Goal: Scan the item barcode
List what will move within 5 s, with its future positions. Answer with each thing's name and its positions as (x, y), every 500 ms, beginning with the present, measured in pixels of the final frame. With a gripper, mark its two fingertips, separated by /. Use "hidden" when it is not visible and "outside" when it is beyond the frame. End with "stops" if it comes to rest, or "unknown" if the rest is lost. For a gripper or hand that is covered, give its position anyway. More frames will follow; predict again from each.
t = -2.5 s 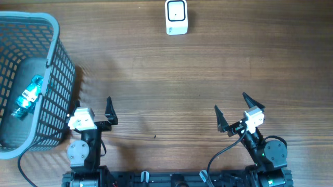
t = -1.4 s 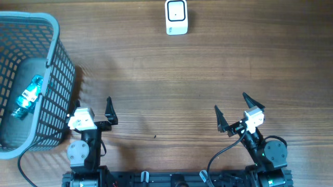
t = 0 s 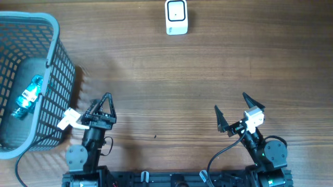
robot's left gripper: (99, 98)/(108, 94) (60, 101)/(78, 90) outside/(1, 35) outside/(19, 28) outside/(15, 62) (7, 84)/(37, 84) (15, 87)/(42, 94) (20, 86)/(44, 94) (32, 89)/(45, 93) (34, 91)/(47, 91) (33, 86)/(36, 85)

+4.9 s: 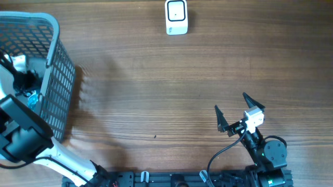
blue mouthwash bottle: (33, 95) (32, 94) (31, 94) (31, 94) (31, 94) (31, 92) (35, 85) (44, 82) (47, 82) (50, 83) (50, 83)
robot's left gripper: (29, 89)/(42, 85) (18, 79)/(25, 76) (24, 101)/(47, 87) (26, 107)/(46, 92) (27, 103)/(46, 89) (32, 100)/(44, 91) (36, 87)/(43, 82) (39, 80)/(46, 76) (39, 86)/(60, 73) (45, 86)/(65, 73) (44, 87)/(61, 76)

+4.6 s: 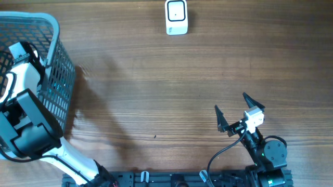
blue mouthwash bottle: (50, 83) (50, 83) (49, 83) (46, 77) (32, 70) (15, 57) (45, 48) (112, 56) (125, 62) (153, 59) (171, 51)
robot's left gripper: (44, 87)/(65, 74) (46, 86)/(60, 77) (47, 86)/(58, 78) (41, 83)/(53, 74) (28, 75)/(41, 66) outside/(15, 47) (42, 48)/(62, 43) (106, 50)/(124, 49) (119, 63)/(136, 61) (150, 66)/(165, 64) (171, 48)/(183, 45)

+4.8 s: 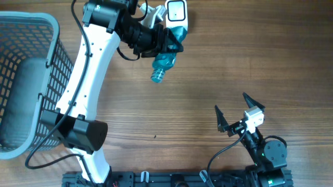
blue mouthwash bottle: (169, 53) (176, 49) (174, 72) (166, 78) (159, 84) (158, 88) (157, 87) (154, 89) (144, 83) (132, 93) (132, 105)
robot's left gripper: (167, 53)/(180, 51) (176, 50)/(187, 46) (173, 74)/(182, 69) (168, 81)/(175, 76) (160, 82)/(164, 78) (158, 94)/(162, 87) (159, 89)/(160, 78) (155, 91)/(156, 79) (134, 80)/(143, 68) (132, 102)/(142, 91) (127, 111)/(140, 103)

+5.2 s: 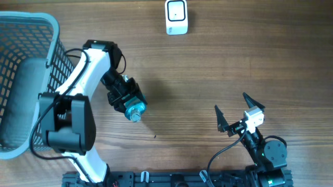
blue mouthwash bottle: (134, 105) (134, 110) (135, 113) (134, 114) (133, 113) (133, 119) (134, 124) (134, 124) (134, 124) (134, 124) (137, 123)
robot's left gripper: (132, 114)/(145, 105) (131, 120)/(145, 113) (131, 122)/(145, 117) (130, 123)/(143, 117) (130, 121)/(143, 115) (129, 119)/(145, 112) (125, 119)/(148, 109) (114, 101)/(141, 95) (122, 131)/(148, 126) (125, 129)/(149, 122) (125, 126)/(147, 121)

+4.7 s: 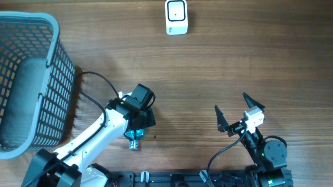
blue mouthwash bottle: (134, 124) (139, 123) (158, 106) (164, 101) stops
robot's left gripper: (124, 126)/(148, 120) (128, 125)/(145, 121) (140, 107)/(149, 105) (139, 103)/(147, 100) (110, 97)/(137, 91) (82, 119)/(111, 114) (82, 131)/(111, 124) stops
robot's right gripper: (216, 106)/(243, 94) (216, 106)/(243, 94) (216, 106)/(243, 94) (216, 106)/(243, 94) (216, 106)/(243, 94) (215, 107)/(240, 95) (216, 106)/(222, 105) (201, 103)/(216, 95) (179, 118)/(198, 106) (173, 123)/(186, 113) (167, 125)/(180, 115)

